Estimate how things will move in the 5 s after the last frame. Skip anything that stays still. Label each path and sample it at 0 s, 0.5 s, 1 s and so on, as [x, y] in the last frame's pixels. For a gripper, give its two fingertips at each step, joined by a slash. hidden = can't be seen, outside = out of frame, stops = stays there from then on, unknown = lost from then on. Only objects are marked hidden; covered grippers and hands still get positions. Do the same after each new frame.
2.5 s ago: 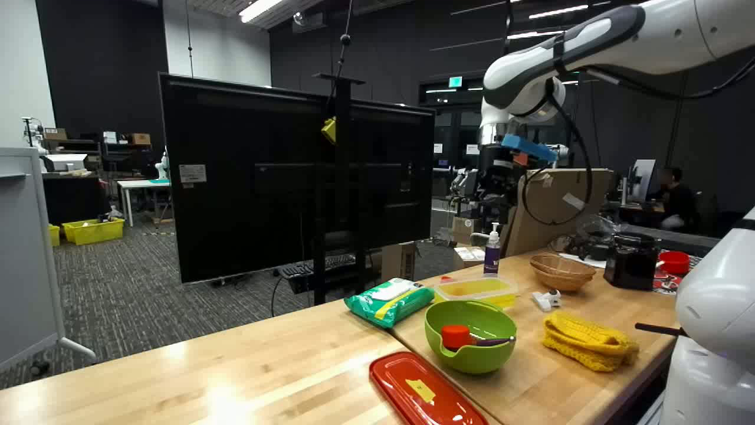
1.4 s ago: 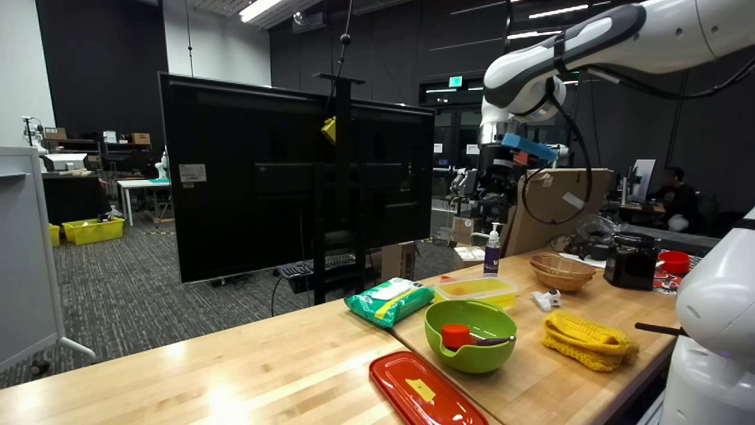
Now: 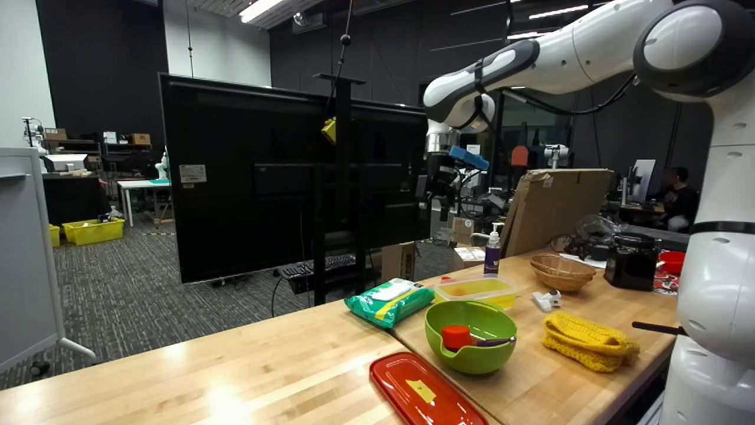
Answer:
gripper: [443, 221]/[425, 218] [446, 235]/[431, 235] [432, 242]/[428, 247] [411, 241]/[415, 250] [405, 249]/[410, 259] [401, 246]/[406, 257] [394, 250]/[404, 264] [403, 266]/[416, 282] stops

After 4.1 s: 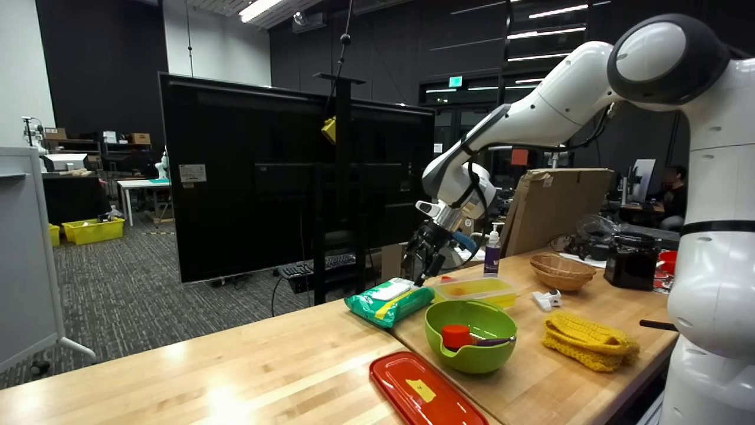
gripper: [404, 269]/[417, 285] [404, 273]/[418, 288] [397, 268]/[411, 283] [388, 270]/[402, 284] [385, 274]/[399, 288] [388, 274]/[404, 286] [388, 277]/[404, 288] [389, 281]/[405, 293] [388, 287]/[404, 299] [387, 289]/[396, 296] [386, 288]/[392, 293]

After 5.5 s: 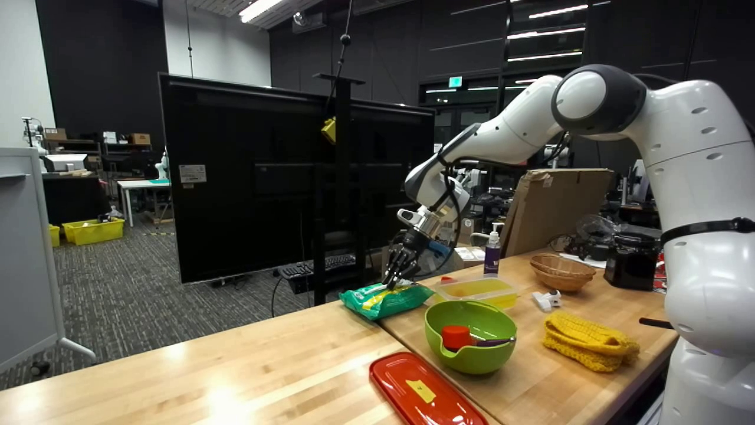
gripper: [385, 285]/[389, 288] [388, 287]/[391, 289] [403, 301]/[404, 301] [400, 294]/[410, 297] [393, 279]/[414, 284] [385, 271]/[406, 278] [379, 276]/[397, 285] [379, 278]/[396, 287] [378, 280]/[395, 289] [378, 285]/[393, 293] [378, 286]/[386, 291]

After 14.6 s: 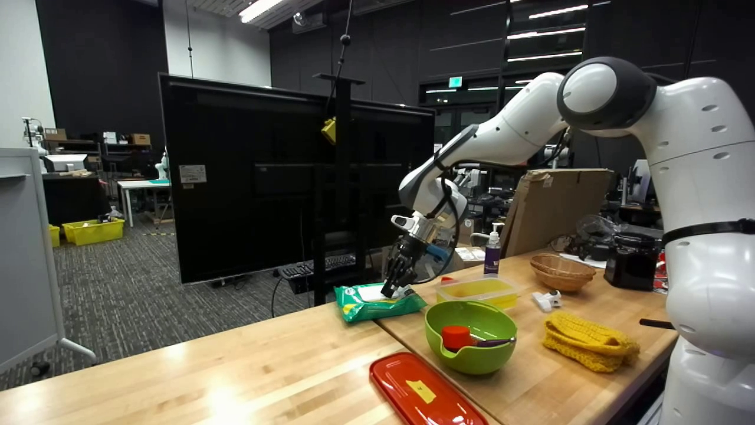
gripper: [385, 294]/[387, 296] [383, 290]/[393, 299] [383, 282]/[397, 295] [380, 276]/[392, 290] [378, 274]/[387, 289] [376, 278]/[384, 292] [375, 282]/[383, 296] stops

